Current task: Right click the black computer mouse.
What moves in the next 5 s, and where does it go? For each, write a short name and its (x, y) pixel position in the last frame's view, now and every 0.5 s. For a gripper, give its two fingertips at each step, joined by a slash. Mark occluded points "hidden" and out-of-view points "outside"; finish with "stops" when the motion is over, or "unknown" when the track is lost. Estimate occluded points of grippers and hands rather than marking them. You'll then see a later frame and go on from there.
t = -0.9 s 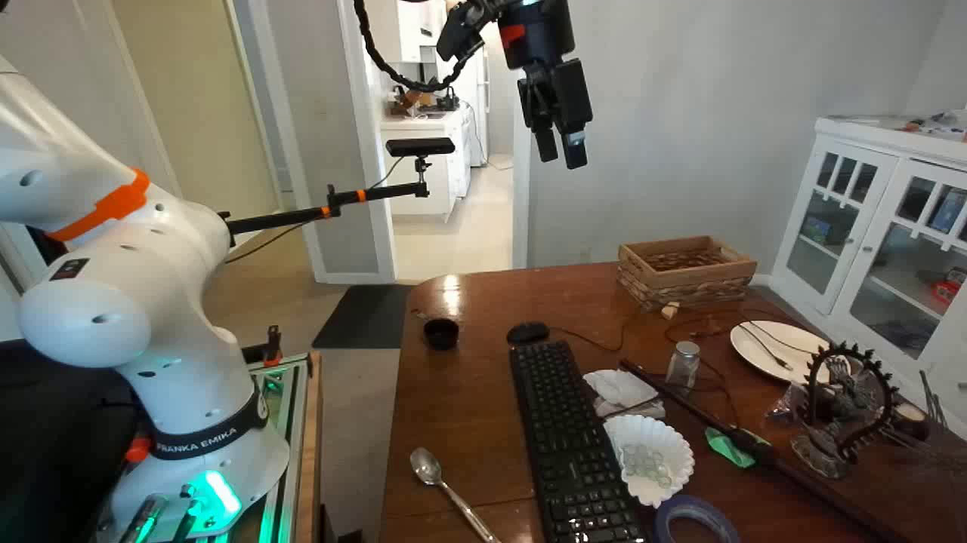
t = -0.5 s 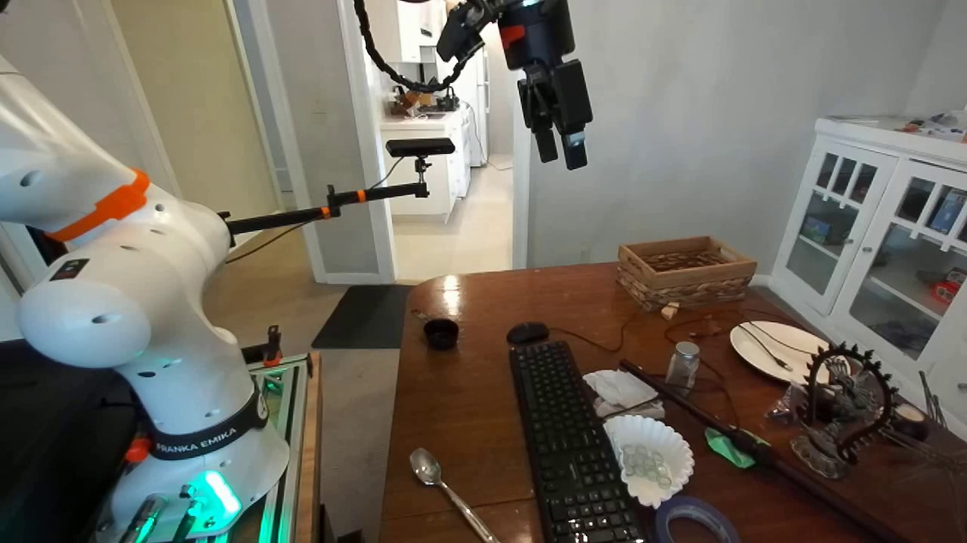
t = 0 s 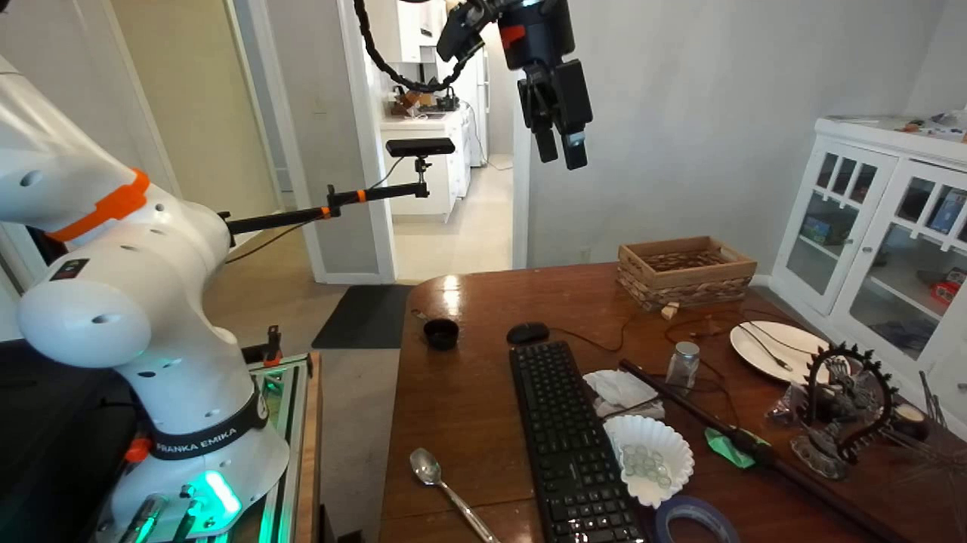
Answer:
gripper: (579, 167)/(552, 162) (578, 171)/(551, 164) (576, 221)/(549, 206) (570, 262)/(558, 251) (557, 272)/(557, 272) (546, 274)/(546, 274) (548, 288)/(548, 288) (541, 308)/(541, 308) (538, 319)/(537, 318) (546, 323)/(545, 323) (546, 323)/(546, 323)

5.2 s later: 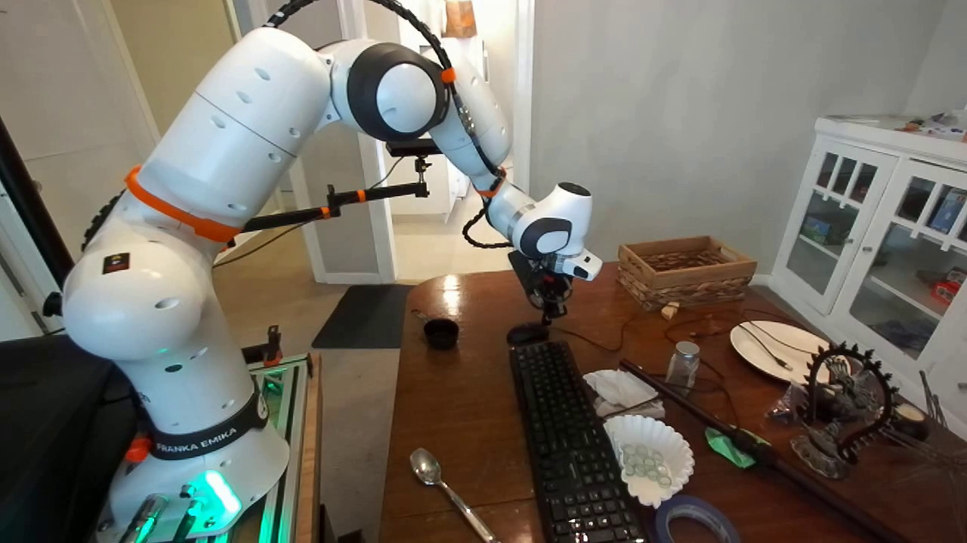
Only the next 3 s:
gripper: (547, 325)/(547, 324) (548, 328)/(548, 328) (546, 329)/(546, 328) (554, 312)/(553, 311) (538, 287)/(532, 278) (518, 271)/(506, 253) (506, 263)/(495, 246)

